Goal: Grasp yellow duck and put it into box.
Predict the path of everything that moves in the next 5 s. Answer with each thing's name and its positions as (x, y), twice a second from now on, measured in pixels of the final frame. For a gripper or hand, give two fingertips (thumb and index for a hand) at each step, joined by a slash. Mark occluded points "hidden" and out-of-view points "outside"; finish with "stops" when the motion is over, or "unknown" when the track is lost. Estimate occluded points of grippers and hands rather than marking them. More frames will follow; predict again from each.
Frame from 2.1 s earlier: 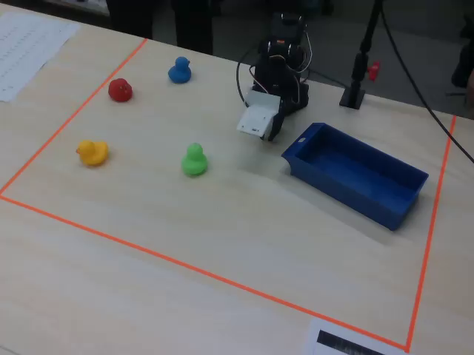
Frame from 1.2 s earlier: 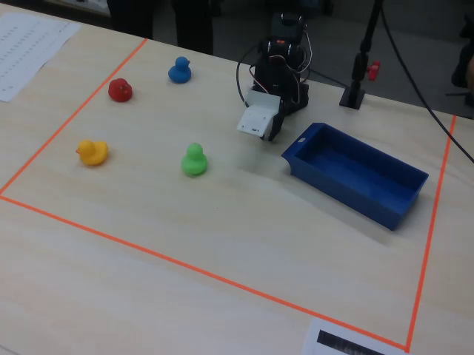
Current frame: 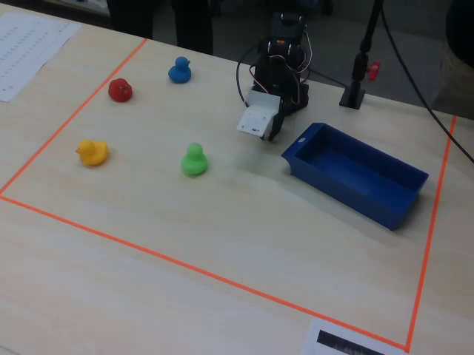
yellow rubber duck: (93, 152) (93, 152) (93, 152) (93, 152) (93, 152) (93, 152) (93, 152) (93, 152) (94, 153) (98, 150) (111, 136)
human hand: outside outside outside outside outside (473, 179)/(473, 193) (473, 184)/(470, 198) (472, 192)/(464, 206) (473, 198)/(467, 210) (473, 198)/(472, 214) outside
gripper: (265, 141)/(267, 142) (264, 142)/(269, 143) (238, 131)/(238, 131) (149, 105)/(149, 105) (95, 132)/(95, 132) (77, 134)/(78, 135) (80, 138)/(87, 161) (68, 145)/(73, 168) (67, 151)/(69, 159) (77, 154)/(77, 156) (79, 142)/(79, 144)

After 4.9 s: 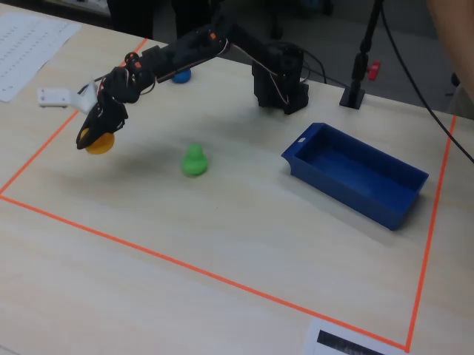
yellow rubber duck: (98, 141) (181, 111) (248, 92) hidden hidden hidden hidden hidden (355, 167) stops
gripper: (75, 147)/(75, 148) (164, 130)/(166, 131) (262, 97)/(264, 98) (320, 105)/(322, 105) (352, 132)/(355, 132) (365, 155)/(368, 155) (363, 157)/(385, 160) (306, 134)/(306, 134) (259, 124)/(259, 124) (261, 139)/(261, 139) (261, 139)/(263, 140)

